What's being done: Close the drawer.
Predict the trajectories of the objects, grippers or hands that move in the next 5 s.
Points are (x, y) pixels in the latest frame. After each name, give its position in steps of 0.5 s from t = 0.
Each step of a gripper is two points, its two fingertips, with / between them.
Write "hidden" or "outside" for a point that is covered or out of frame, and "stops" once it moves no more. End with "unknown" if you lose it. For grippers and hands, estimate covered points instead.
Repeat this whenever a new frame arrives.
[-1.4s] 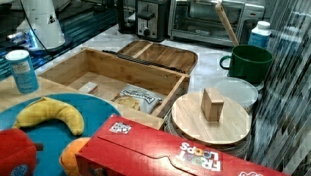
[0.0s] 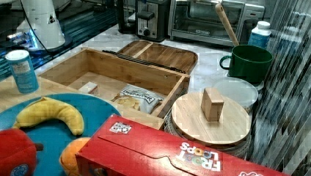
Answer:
wooden drawer with black handle: (114, 86) (114, 86) (114, 86) (114, 86) (110, 89) (106, 92) (98, 100) (83, 112) (68, 125) stops
Deep River chip bag: (137, 100) (137, 100) (137, 100) (137, 100) (134, 103) (131, 107) (129, 109) hidden hidden hidden hidden
black robot gripper: outside outside (152, 34)/(154, 32) (147, 53)/(149, 51) (142, 61)/(144, 59) (137, 67)/(139, 65) (129, 75)/(131, 73) (117, 87)/(119, 85) (104, 99)/(106, 97) stops

